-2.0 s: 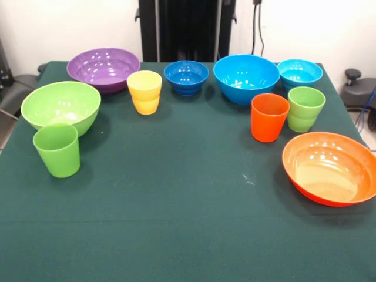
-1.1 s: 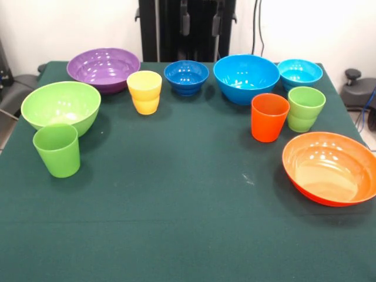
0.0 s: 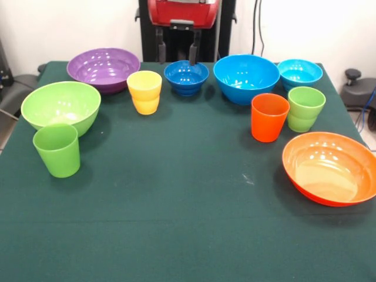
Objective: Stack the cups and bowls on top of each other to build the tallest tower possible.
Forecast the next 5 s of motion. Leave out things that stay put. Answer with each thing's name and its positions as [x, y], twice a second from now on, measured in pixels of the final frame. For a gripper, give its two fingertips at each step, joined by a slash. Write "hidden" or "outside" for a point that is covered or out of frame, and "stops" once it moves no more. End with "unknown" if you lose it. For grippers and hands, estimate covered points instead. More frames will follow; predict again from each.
gripper: [192, 65]/[168, 63] [176, 67]/[152, 65] [167, 83]/[142, 81] [175, 96]/[151, 95] [175, 93]/[150, 92] [170, 77]/[143, 75] [173, 70]/[146, 68] [176, 75]/[151, 74] [182, 79]/[158, 78] [187, 80]/[164, 79] [187, 78]/[165, 78]

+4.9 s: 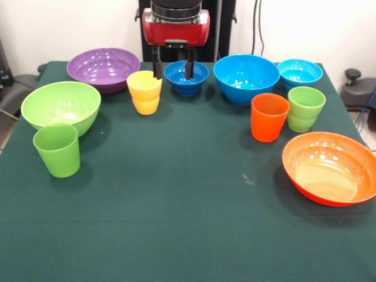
gripper: [188, 79]/[165, 78] [187, 75]/[164, 74] [187, 73]/[164, 73] [183, 73]/[161, 72] [171, 71]/[148, 70] [165, 76]/[143, 76] [172, 88]/[152, 88] [175, 90]/[155, 90] [175, 90]/[155, 90] [172, 88]/[152, 88] [168, 84]/[148, 84]

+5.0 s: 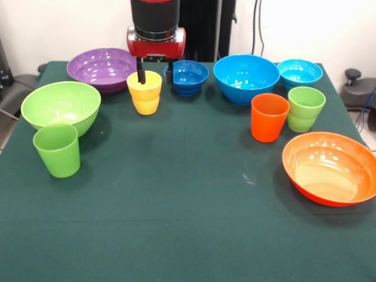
yellow cup: [145, 92] [145, 92] [145, 92] [145, 92] [142, 93] [141, 91] [139, 89] stops
gripper: [168, 84]/[148, 84] [167, 83]/[148, 82] [165, 85]/[145, 84] [167, 91]/[148, 90] [172, 94]/[153, 93] [169, 91]/[150, 90] [165, 87]/[146, 86] [166, 88]/[147, 87] [167, 83]/[148, 81] [165, 79]/[147, 77] [165, 79]/[147, 77]

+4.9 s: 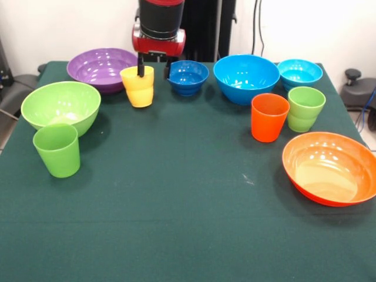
yellow cup: [138, 86] [140, 90] [140, 90] [140, 90] [140, 90] [143, 89] [141, 89] [139, 91] [149, 99] [159, 112] [163, 129]
gripper: [165, 79]/[147, 77] [163, 75]/[145, 72] [162, 73]/[143, 71] [165, 76]/[146, 74] [168, 84]/[150, 83] [170, 87]/[153, 85] [158, 88]/[158, 88] [157, 88]/[157, 88] [166, 95]/[166, 95] [182, 110]/[182, 110] [183, 127]/[183, 127]

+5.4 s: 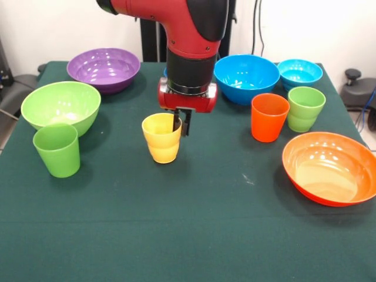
yellow cup: [162, 137] [165, 139] [169, 141] [171, 144] [171, 146] [169, 147] [169, 150] stops
gripper: [182, 135]/[182, 135] [184, 136]/[184, 136] [190, 139]/[190, 139] [192, 141]/[192, 141] [192, 143]/[192, 143] [191, 145]/[191, 145] [189, 145]/[189, 145] [204, 148]/[182, 146] [206, 150]/[185, 148] [201, 140]/[179, 138] [190, 122]/[165, 120]

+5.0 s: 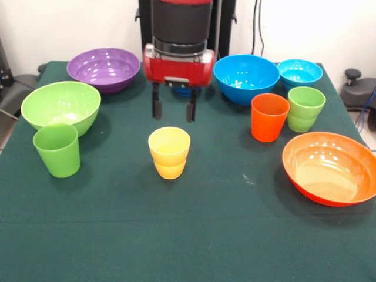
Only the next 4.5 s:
gripper: [190, 122]/[165, 120] [161, 108]/[136, 105] [132, 103]/[108, 100] [122, 103]/[99, 99] [125, 109]/[102, 106] [133, 118]/[110, 117] [135, 123]/[111, 122] [133, 127]/[109, 126] [119, 127]/[95, 126] [96, 114]/[71, 113]

